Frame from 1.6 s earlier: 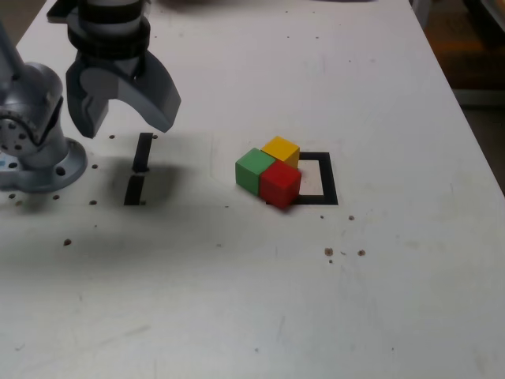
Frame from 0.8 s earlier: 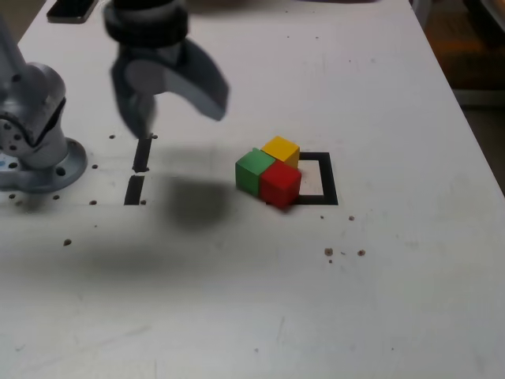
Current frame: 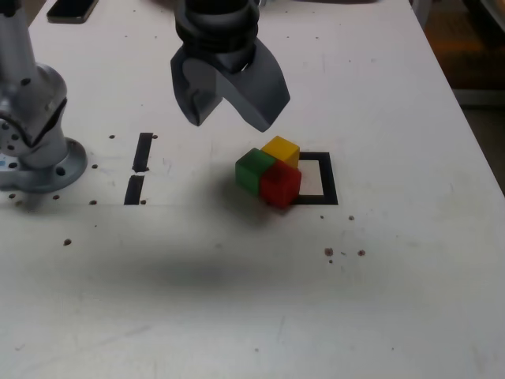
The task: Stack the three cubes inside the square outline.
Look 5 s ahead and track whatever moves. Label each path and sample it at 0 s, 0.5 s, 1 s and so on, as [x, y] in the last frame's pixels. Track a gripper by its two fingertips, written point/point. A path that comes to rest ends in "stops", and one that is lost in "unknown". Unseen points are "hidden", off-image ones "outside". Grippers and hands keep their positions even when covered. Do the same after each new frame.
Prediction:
yellow cube: [281, 156] [281, 156] [281, 156] [282, 157] [285, 159] [277, 149] [263, 129] [249, 125] [236, 121] stops
gripper: [270, 146]/[206, 117] [292, 157]/[240, 117] [315, 165]/[263, 128] [326, 172]/[276, 140] [326, 175]/[285, 151] [289, 161]/[279, 156] [267, 120]/[257, 117] [249, 118]/[237, 115] [273, 121]/[218, 109] [291, 114]/[228, 111] [279, 134]/[211, 140]

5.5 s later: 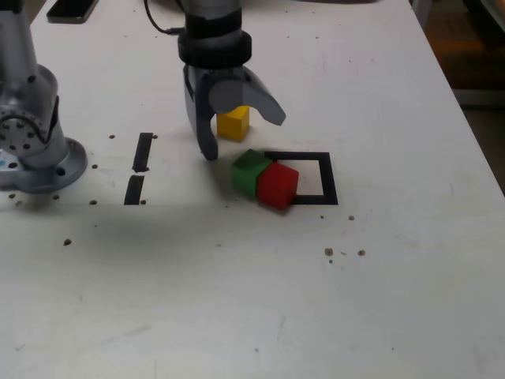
green cube: [252, 173] [252, 173] [252, 174] [244, 179] [219, 179] [146, 186] [192, 191] [204, 193] stops
gripper: [277, 143]/[214, 152] [278, 161]/[219, 168] [266, 174]/[208, 179] [255, 185]/[214, 188] [209, 180]/[200, 180] [173, 186]/[127, 183] [248, 178]/[181, 178] [270, 149]/[202, 152] [289, 123]/[223, 108] [301, 152]/[244, 118] [319, 207]/[263, 168]

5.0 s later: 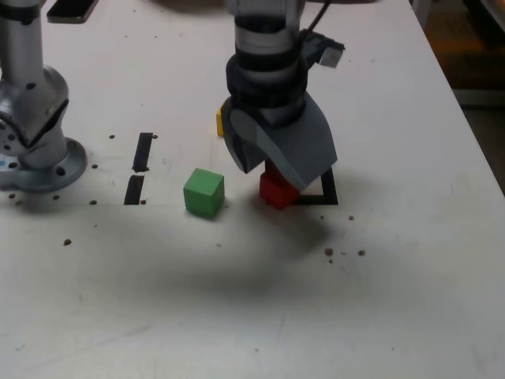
red cube: [281, 186] [281, 186] [288, 191] [299, 173] [316, 147] [298, 159] [296, 172] [305, 174] stops
gripper: [318, 204]/[262, 166] [316, 227]/[263, 189] [289, 209]/[281, 205] [283, 195]/[282, 194] [318, 157]/[316, 157] [297, 176]/[290, 176] [342, 194]/[282, 191] [343, 182]/[278, 179] [277, 96]/[209, 86] [254, 107]/[194, 87] [257, 126]/[201, 107]

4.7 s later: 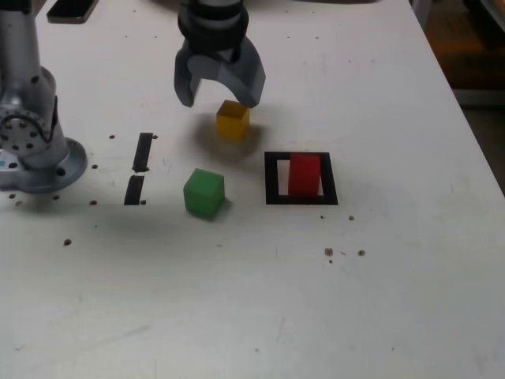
yellow cube: [233, 120] [233, 120] [239, 112] [245, 104] [252, 96] [279, 125] [298, 143] [303, 148] [306, 157] stops
gripper: [252, 114]/[193, 95] [261, 130]/[207, 112] [225, 125]/[220, 123] [206, 93]/[205, 92] [245, 102]/[243, 102] [279, 136]/[277, 136] [297, 151]/[294, 150] [323, 155]/[287, 149] [351, 164]/[286, 154] [341, 122]/[270, 115] [242, 130]/[172, 112]

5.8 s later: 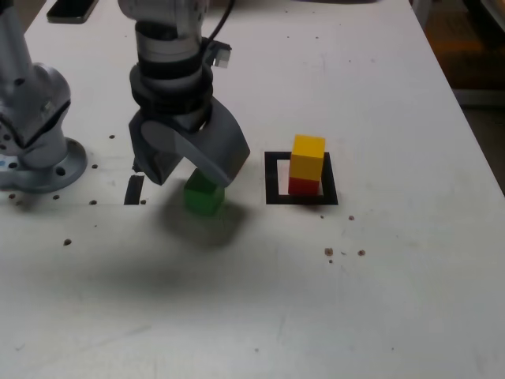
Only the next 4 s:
green cube: [204, 193] [194, 183] [184, 174] [196, 148] [240, 109] [277, 118] [306, 127] [302, 135] [311, 137]
gripper: [238, 198]/[172, 173] [244, 219]/[186, 196] [200, 201]/[194, 199] [170, 160]/[164, 157] [246, 116]/[238, 115] [280, 126]/[272, 125] [311, 140]/[298, 138] [349, 152]/[288, 141] [367, 152]/[292, 141]

